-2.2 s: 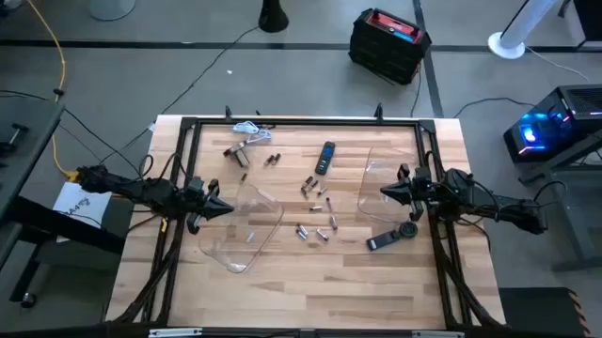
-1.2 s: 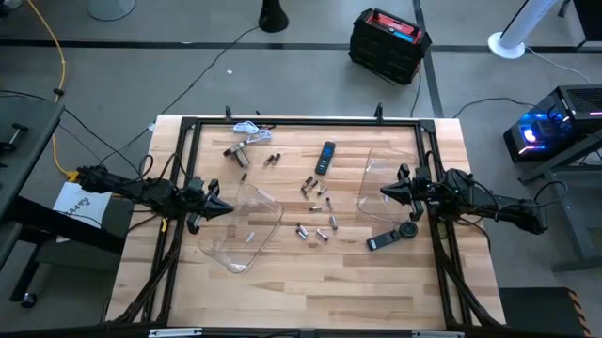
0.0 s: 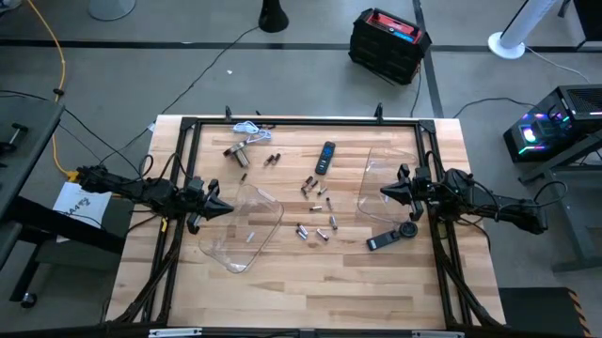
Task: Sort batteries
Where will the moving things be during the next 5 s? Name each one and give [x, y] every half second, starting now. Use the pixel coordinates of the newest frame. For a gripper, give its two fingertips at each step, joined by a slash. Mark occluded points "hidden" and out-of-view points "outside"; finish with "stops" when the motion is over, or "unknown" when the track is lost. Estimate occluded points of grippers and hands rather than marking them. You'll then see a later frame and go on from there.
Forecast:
robot's left gripper: [232, 210]/[232, 210] [232, 210]/[232, 210] [232, 210]/[232, 210] [232, 210]/[232, 210] [232, 210]/[232, 210] [232, 210]/[232, 210] [227, 190]/[227, 190] [209, 164]/[209, 164] [227, 159]/[226, 161] stops
robot's right gripper: [381, 190]/[381, 190] [381, 190]/[381, 190] [381, 190]/[381, 190] [381, 190]/[381, 190] [381, 190]/[381, 190] [389, 165]/[389, 165] [409, 144]/[409, 144] [314, 168]/[314, 168] [328, 197]/[334, 191] [328, 204]/[334, 198] [327, 201]/[330, 198]

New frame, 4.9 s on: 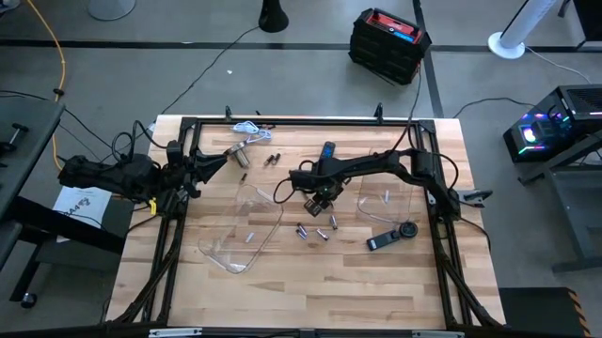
purple battery: [328, 204] hidden hidden hidden [379, 197] [379, 197] [379, 197] [379, 197] [379, 197] hidden hidden
robot's left gripper: [227, 157]/[227, 159] [227, 156]/[227, 158] [226, 154]/[227, 156] [226, 152]/[226, 154] [227, 153]/[227, 155] [223, 146]/[223, 148] [226, 150]/[226, 151] [223, 144]/[223, 145] [239, 158]/[240, 160] stops
robot's right gripper: [326, 203]/[331, 198] [325, 185]/[325, 184] [360, 159]/[360, 158] [384, 175]/[388, 174] [336, 177]/[343, 171] [318, 215]/[320, 205] [314, 213]/[315, 204] [323, 194]/[323, 193] [376, 181]/[378, 180] [350, 195]/[360, 190] [324, 228]/[334, 221]

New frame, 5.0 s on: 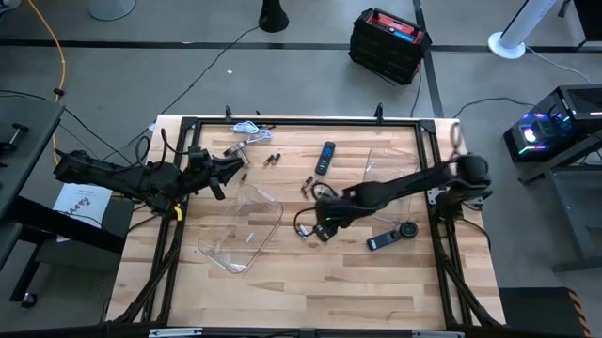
purple battery: [322, 192] hidden hidden hidden [322, 192] [322, 192] hidden hidden hidden hidden [404, 198]
robot's right gripper: [324, 228]/[334, 221] [324, 224]/[334, 218] [328, 223]/[332, 221] [369, 181]/[370, 181] [372, 170]/[383, 165] [330, 184]/[336, 173] [324, 199]/[321, 187] [334, 185]/[334, 185] [385, 181]/[385, 181] [388, 199]/[397, 196] [337, 202]/[345, 193]

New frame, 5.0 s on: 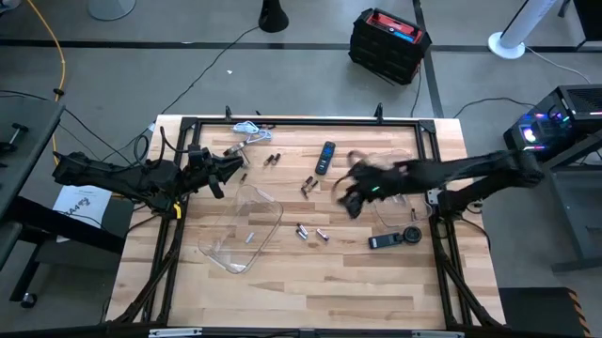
purple battery: [322, 235] hidden hidden hidden [407, 206] stops
purple battery: [302, 229] [302, 229] [302, 229] [302, 229] [302, 229] [302, 229] hidden hidden [334, 241] hidden hidden
robot's right gripper: [337, 202]/[345, 193] [318, 233]/[325, 222] [337, 227]/[338, 226] [386, 191]/[389, 189] [347, 198]/[359, 191] [301, 229]/[310, 220] [295, 225]/[303, 217] [326, 203]/[327, 203] [338, 216]/[340, 214] [346, 260]/[356, 255] [350, 252]/[359, 251]

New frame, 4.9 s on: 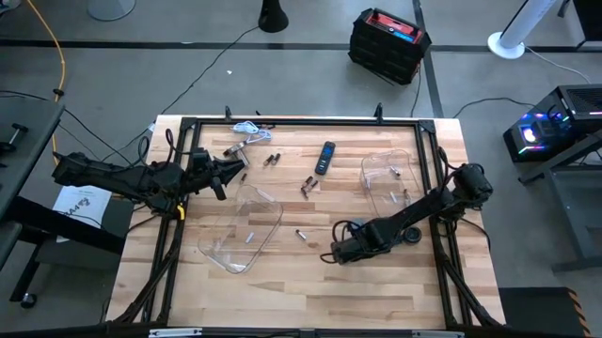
purple battery: [308, 188] [308, 188] [308, 188] [308, 188] [308, 188] hidden hidden hidden hidden hidden [381, 199]
robot's right gripper: [348, 254]/[359, 252] [343, 242]/[350, 242] [332, 226]/[339, 222] [324, 201]/[324, 193] [319, 201]/[318, 193] [314, 189]/[313, 181] [316, 202]/[314, 195] [329, 213]/[329, 212] [371, 182]/[373, 179] [385, 178]/[391, 173] [329, 188]/[337, 181]

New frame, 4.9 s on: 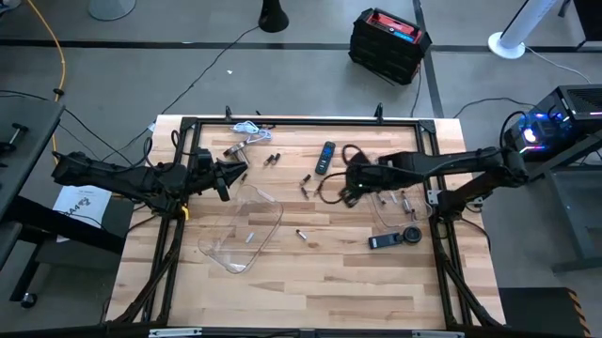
black battery: [277, 159] [277, 159] [277, 159] [277, 159] [277, 159] [277, 159] [277, 159] hidden hidden [286, 157] [289, 156]
robot's left gripper: [245, 163]/[247, 166] [245, 164]/[247, 166] [246, 166]/[247, 169] [247, 168]/[248, 170] [246, 167]/[248, 170] [247, 161]/[248, 163] [269, 155]/[271, 158] [265, 156]/[271, 161] [266, 160]/[270, 163] [259, 170]/[260, 171] [238, 205]/[243, 212]
robot's right gripper: [347, 185]/[355, 179] [303, 236]/[308, 228] [297, 240]/[302, 231] [330, 210]/[330, 209] [388, 189]/[388, 189] [380, 193]/[387, 190] [375, 175]/[386, 171] stops

